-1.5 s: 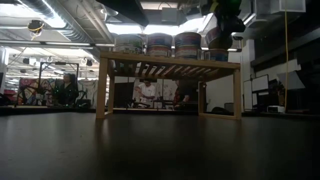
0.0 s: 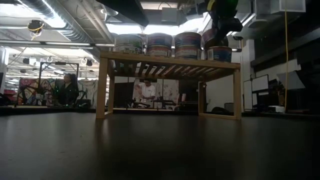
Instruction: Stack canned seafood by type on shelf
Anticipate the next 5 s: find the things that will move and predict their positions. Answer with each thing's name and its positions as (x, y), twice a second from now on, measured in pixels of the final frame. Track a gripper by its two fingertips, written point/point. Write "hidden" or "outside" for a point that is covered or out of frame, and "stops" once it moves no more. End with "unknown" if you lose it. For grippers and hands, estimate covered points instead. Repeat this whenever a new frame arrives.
left gripper: (146, 26)/(148, 24) (146, 26)/(148, 24) (146, 26)/(148, 24) (146, 26)/(148, 24) (146, 26)/(148, 24) (146, 26)/(148, 24) outside outside outside (83, 39)/(82, 35) (80, 38)/(79, 35)
right gripper: (216, 42)/(211, 44) (215, 39)/(210, 41) (219, 40)/(213, 42) (221, 44)/(215, 46) (218, 48)/(213, 48) (219, 48)/(212, 48) outside outside outside (258, 30)/(260, 28) (258, 34)/(260, 31)

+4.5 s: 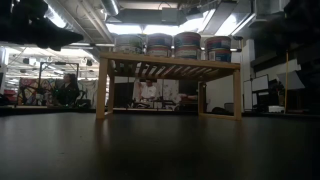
left gripper: (83, 39)/(82, 35) (80, 38)/(79, 35) (77, 37)/(76, 34) stops
right gripper: (258, 30)/(260, 28) (258, 34)/(260, 31) (258, 37)/(260, 34) (259, 41)/(260, 38) (259, 47)/(261, 44) (251, 49)/(253, 47) (246, 51)/(248, 49) stops

